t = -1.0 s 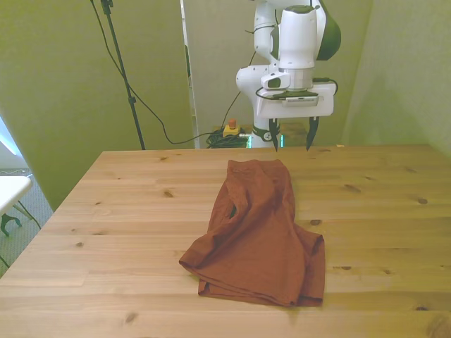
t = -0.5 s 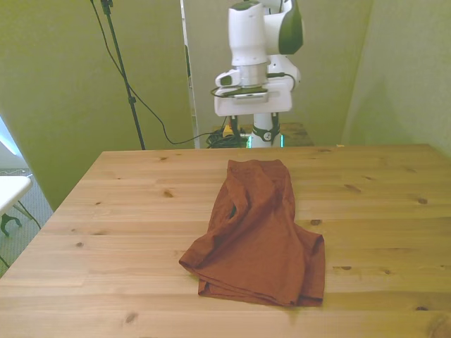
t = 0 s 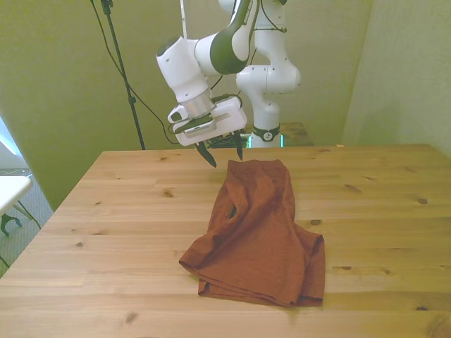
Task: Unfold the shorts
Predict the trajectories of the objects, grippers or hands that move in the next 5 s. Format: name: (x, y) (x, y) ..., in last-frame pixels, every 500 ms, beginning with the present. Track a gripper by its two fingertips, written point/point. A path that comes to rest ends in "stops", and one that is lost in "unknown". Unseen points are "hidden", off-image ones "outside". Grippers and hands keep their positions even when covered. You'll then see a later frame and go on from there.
rust-orange shorts: (259, 239) (259, 239) (259, 239) (259, 239) (260, 236) (266, 234) (271, 234) stops
gripper: (216, 162)/(240, 156) (225, 172)/(249, 163) (231, 170)/(245, 165) (235, 168)/(241, 165) (259, 150)/(259, 150) (298, 141)/(298, 141) (329, 148)/(334, 146) (334, 153)/(353, 148) (249, 189)/(283, 194) (219, 217)/(246, 234) (211, 220)/(236, 238)

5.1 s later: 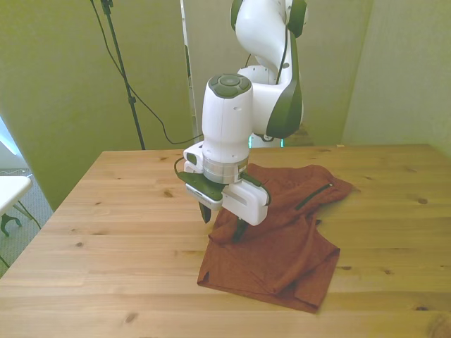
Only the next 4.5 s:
rust-orange shorts: (273, 235) (273, 235) (272, 235) (271, 234) (271, 234) (277, 234) (297, 239) (315, 244) stops
gripper: (210, 220)/(236, 238) (205, 220)/(230, 237) (211, 224)/(224, 233) (218, 228)/(220, 230) (245, 224)/(245, 224) (335, 225)/(335, 225) (414, 246)/(414, 246) (449, 250)/(450, 250) (395, 222)/(418, 224) (344, 176)/(380, 178)

